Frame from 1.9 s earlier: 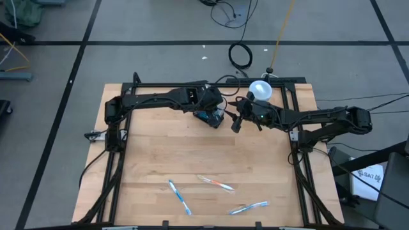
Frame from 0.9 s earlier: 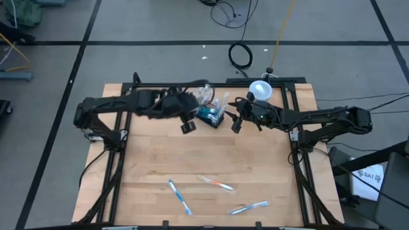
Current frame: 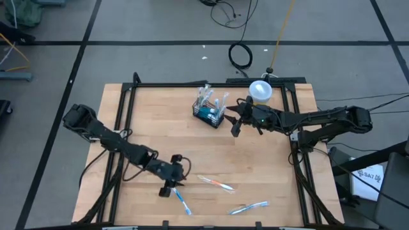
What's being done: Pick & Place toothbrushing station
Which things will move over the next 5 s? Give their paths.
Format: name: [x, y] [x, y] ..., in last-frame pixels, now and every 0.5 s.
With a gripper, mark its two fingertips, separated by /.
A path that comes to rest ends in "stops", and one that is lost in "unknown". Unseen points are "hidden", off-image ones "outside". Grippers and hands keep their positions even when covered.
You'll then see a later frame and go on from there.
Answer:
wrapped blue toothbrush: [180, 197] [180, 197] [179, 200] [184, 193] [189, 186] [198, 169] [206, 154] [206, 155] [206, 156] [206, 158] [209, 153]
robot's left gripper: [186, 180]/[184, 186] [186, 192]/[184, 198] [185, 202]/[183, 208] [183, 204]/[179, 209] [192, 192]/[191, 193] [202, 153]/[202, 154] [215, 152]/[215, 152] [213, 155]/[213, 155] [212, 157]/[212, 158] [210, 160]/[210, 166] [207, 146]/[209, 159]
robot's right gripper: [223, 115]/[227, 108] [224, 130]/[226, 123] [226, 140]/[228, 133] [226, 140]/[228, 133] [226, 140]/[227, 132] [225, 147]/[226, 140] [219, 154]/[218, 145] [203, 158]/[202, 149] [203, 156]/[203, 155] [203, 154]/[203, 154] [211, 151]/[211, 151]

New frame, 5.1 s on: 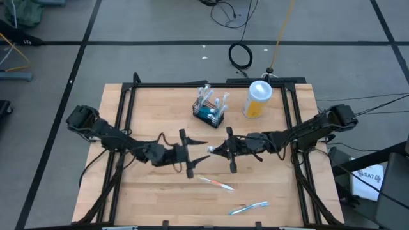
wrapped blue toothbrush: [210, 152] [209, 149] [208, 146] [203, 124] [198, 97] stops
robot's left gripper: [208, 143]/[211, 156] [214, 142]/[215, 151] [213, 143]/[213, 144] [202, 117]/[202, 117] [199, 86]/[199, 87] [199, 94]/[199, 94] [198, 96]/[202, 99] [197, 98]/[202, 104] [207, 151]/[206, 160] [204, 175]/[202, 184] [203, 173]/[202, 181]
robot's right gripper: [211, 151]/[211, 151] [212, 150]/[212, 150] [213, 151]/[213, 150] [214, 146]/[216, 138] [221, 126]/[223, 118] [224, 123]/[225, 116] [224, 123]/[225, 115] [224, 123]/[225, 116] [224, 123]/[226, 116] [224, 123]/[226, 116] [224, 130]/[225, 123]

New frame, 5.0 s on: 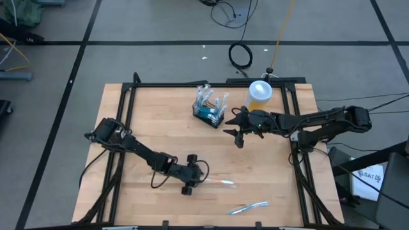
wrapped orange toothbrush: [215, 181] [217, 179] [216, 157] [214, 149] [214, 147] [215, 147] [216, 145] [219, 143] [223, 139] [235, 124] [222, 128]
robot's left gripper: [203, 174]/[202, 181] [204, 175]/[204, 177] [202, 155]/[202, 156] [202, 142]/[201, 143] [203, 141]/[202, 143] [202, 144]/[201, 146] [204, 144]/[203, 146] [205, 140]/[205, 147] [207, 138]/[208, 146] [207, 135]/[208, 142] [214, 126]/[216, 134]
robot's right gripper: [224, 130]/[225, 123] [224, 135]/[224, 128] [217, 142]/[217, 134] [216, 147]/[215, 138] [206, 151]/[205, 143] [204, 147]/[203, 144] [204, 147]/[204, 147] [205, 144]/[205, 144] [217, 142]/[217, 141] [233, 121]/[233, 120] [221, 125]/[221, 124]

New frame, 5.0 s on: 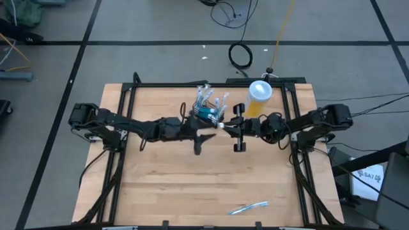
wrapped orange toothbrush: [222, 128] [211, 129] [206, 129] [205, 127] [204, 126] [203, 126] [202, 126] [202, 128] [206, 125] [215, 114] [214, 114]
robot's left gripper: [214, 126]/[216, 134] [217, 129]/[217, 137] [216, 130]/[216, 133] [215, 132]/[215, 133] [215, 131]/[215, 132] [214, 132]/[215, 133] [214, 132]/[214, 133] [212, 131]/[213, 133] [207, 127]/[209, 134] [204, 120]/[207, 129] [204, 120]/[207, 129]
robot's right gripper: [221, 125]/[221, 124] [211, 123]/[211, 122] [203, 127]/[203, 126] [205, 130]/[205, 125] [205, 131]/[204, 122] [205, 128]/[205, 123] [201, 126]/[201, 123] [202, 124]/[202, 123] [205, 120]/[205, 120] [217, 109]/[217, 108] [218, 105]/[218, 105]

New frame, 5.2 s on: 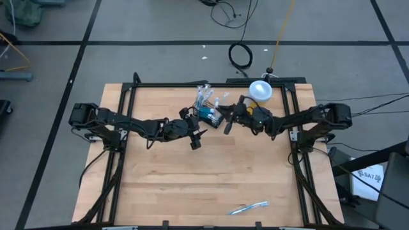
robot's left gripper: [204, 120]/[207, 129] [204, 120]/[207, 130] [204, 120]/[207, 130] [204, 120]/[207, 130] [204, 120]/[207, 130] [204, 120]/[207, 130] [204, 120]/[207, 130] [206, 122]/[208, 132] [207, 125]/[209, 135] [207, 127]/[210, 137] [207, 129]/[209, 139]
robot's right gripper: [216, 107]/[217, 106] [216, 108]/[217, 107] [217, 110]/[218, 110] [218, 114]/[219, 113] [218, 114]/[219, 112] [218, 114]/[221, 108] [220, 118]/[223, 111] [243, 170]/[241, 162] [240, 188]/[236, 179] [244, 199]/[242, 189] [259, 208]/[258, 199]

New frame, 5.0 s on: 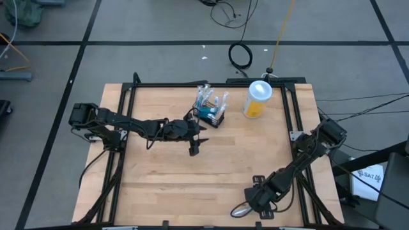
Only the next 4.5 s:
wrapped light blue toothbrush: [249, 207] [248, 205] [240, 193] [224, 175] [217, 165] [217, 164] [216, 163] [212, 151] [205, 115] [206, 102]
robot's left gripper: [207, 129]/[209, 139] [207, 134]/[209, 145] [212, 149]/[212, 160] [216, 161]/[217, 168] [220, 154]/[223, 159] [221, 156]/[222, 158] [221, 157]/[222, 159] [220, 152]/[220, 153] [201, 107]/[202, 108] [208, 93]/[208, 94]
robot's right gripper: [259, 208]/[258, 199] [258, 200]/[256, 197] [247, 187]/[247, 187] [226, 162]/[225, 162] [220, 156]/[219, 156] [220, 156]/[219, 156] [221, 157]/[218, 155] [228, 157]/[226, 152] [234, 151]/[233, 145] [237, 141]/[238, 134]

